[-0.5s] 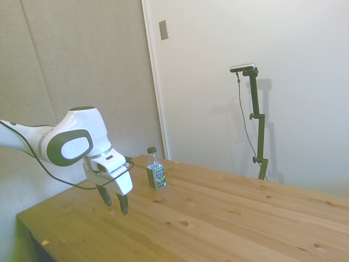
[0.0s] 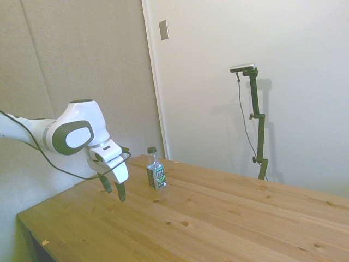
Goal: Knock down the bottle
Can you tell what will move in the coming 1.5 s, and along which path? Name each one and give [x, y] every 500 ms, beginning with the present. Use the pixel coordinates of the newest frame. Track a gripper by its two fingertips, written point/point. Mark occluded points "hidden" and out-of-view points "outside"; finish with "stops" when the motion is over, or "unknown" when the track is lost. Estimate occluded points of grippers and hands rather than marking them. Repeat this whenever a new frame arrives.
gripper: [123, 197]/[111, 190] [135, 177]/[126, 169] [143, 173]/[134, 166] [141, 166]/[137, 162]

